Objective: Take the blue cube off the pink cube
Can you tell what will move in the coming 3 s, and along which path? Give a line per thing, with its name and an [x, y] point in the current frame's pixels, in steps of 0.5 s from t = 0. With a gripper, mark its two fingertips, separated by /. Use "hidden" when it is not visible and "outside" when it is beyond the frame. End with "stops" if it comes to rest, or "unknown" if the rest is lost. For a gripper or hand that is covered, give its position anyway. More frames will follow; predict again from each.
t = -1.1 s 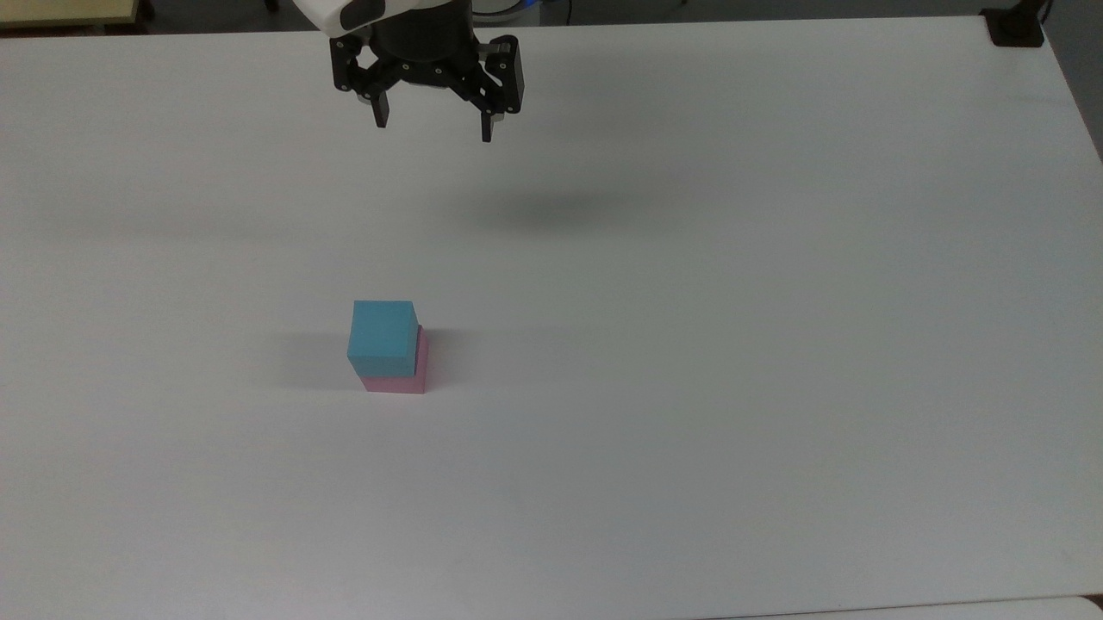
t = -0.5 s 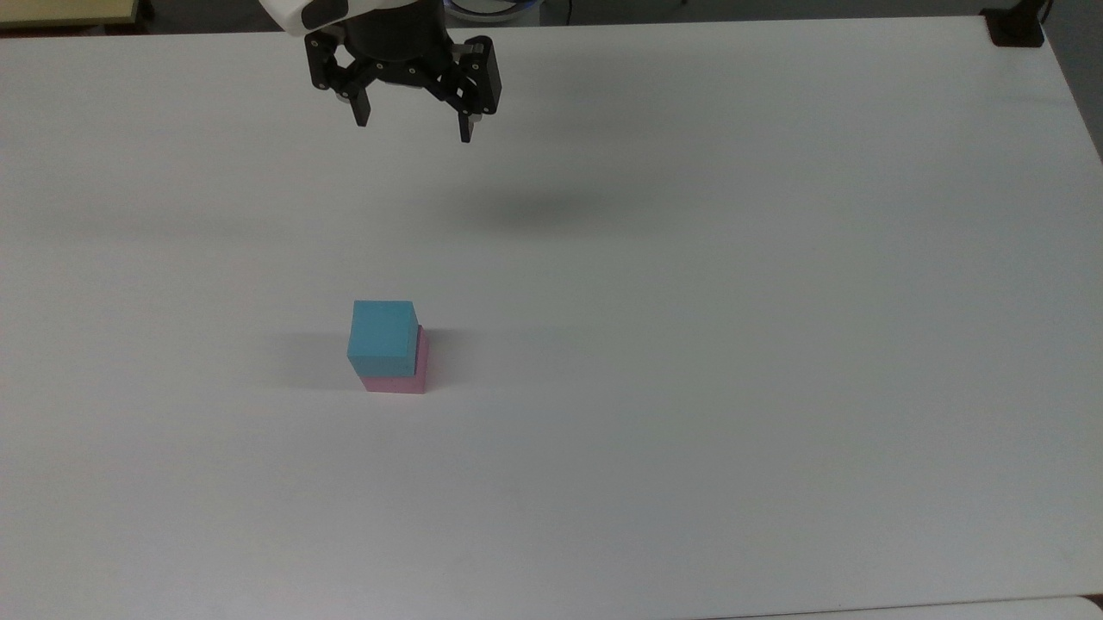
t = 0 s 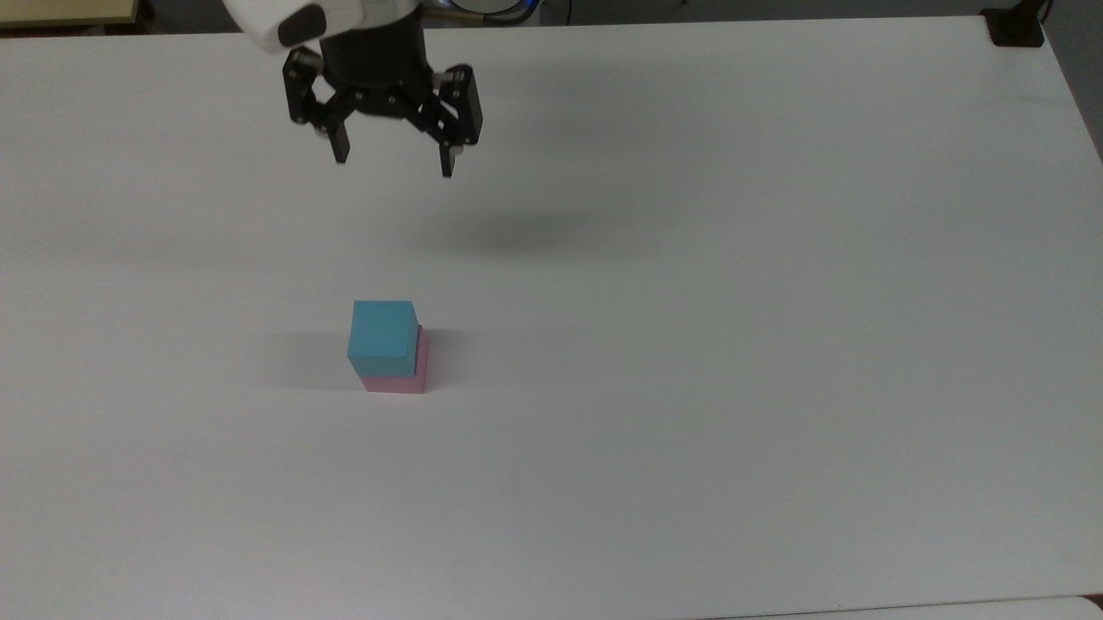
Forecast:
blue cube: [383, 339] [383, 339] [383, 339] [379, 339] [276, 325] [212, 326] [227, 332]
gripper: [347, 157]/[443, 169] [352, 292]/[439, 299] [340, 311]/[424, 320] [358, 340]/[411, 346] [253, 321]/[305, 331] [191, 324]/[239, 334] [176, 320]/[254, 335]

